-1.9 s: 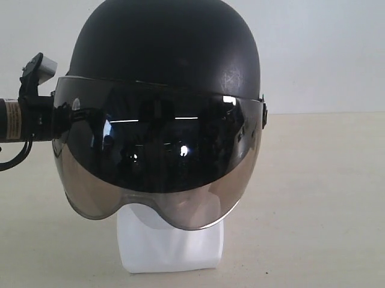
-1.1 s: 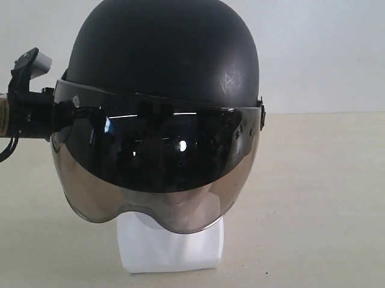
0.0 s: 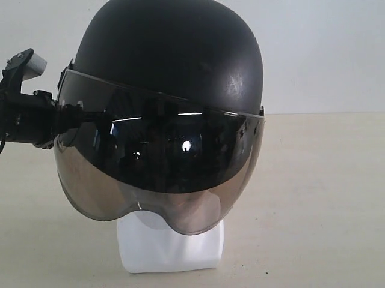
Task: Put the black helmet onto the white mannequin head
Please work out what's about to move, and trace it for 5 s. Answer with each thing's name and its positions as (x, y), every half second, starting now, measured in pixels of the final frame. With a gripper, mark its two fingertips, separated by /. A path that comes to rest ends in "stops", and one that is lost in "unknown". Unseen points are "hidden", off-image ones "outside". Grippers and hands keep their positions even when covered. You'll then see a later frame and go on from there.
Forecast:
left gripper: (111, 116)/(111, 124) (113, 116)/(113, 124) (119, 116)/(119, 127) (111, 118)/(106, 125) (103, 120)/(93, 123) (67, 77)/(62, 82) (33, 32)/(33, 41) outside outside outside outside
right gripper: outside outside outside outside outside outside outside outside (207, 8)/(204, 3) (188, 32)/(181, 19) (165, 52)/(155, 34)

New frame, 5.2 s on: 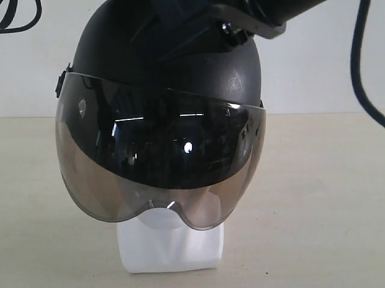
left gripper: outside outside outside outside outside outside (102, 2)/(102, 10) (94, 1)/(94, 7) (79, 0)/(79, 4) (77, 19)/(76, 24) (77, 43)/(75, 50)
right gripper: (155, 59)/(143, 40) (124, 91)/(109, 71) (120, 100)/(105, 79) (134, 124)/(116, 96) (135, 137)/(118, 104) outside outside outside (310, 76)/(308, 61) (298, 74)/(296, 59) (283, 71)/(280, 56)

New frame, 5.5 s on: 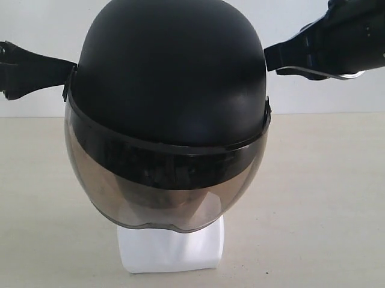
left gripper: (77, 67)/(75, 76) (75, 75)/(73, 84) (71, 93)/(70, 104) (67, 103)/(67, 115) (61, 105)/(61, 118) (62, 97)/(60, 109) outside outside outside outside outside
right gripper: (268, 68)/(265, 53) (256, 58)/(253, 43) (254, 37)/(251, 21) (251, 35)/(248, 20) (245, 35)/(242, 22) (246, 37)/(243, 23) outside outside outside outside outside

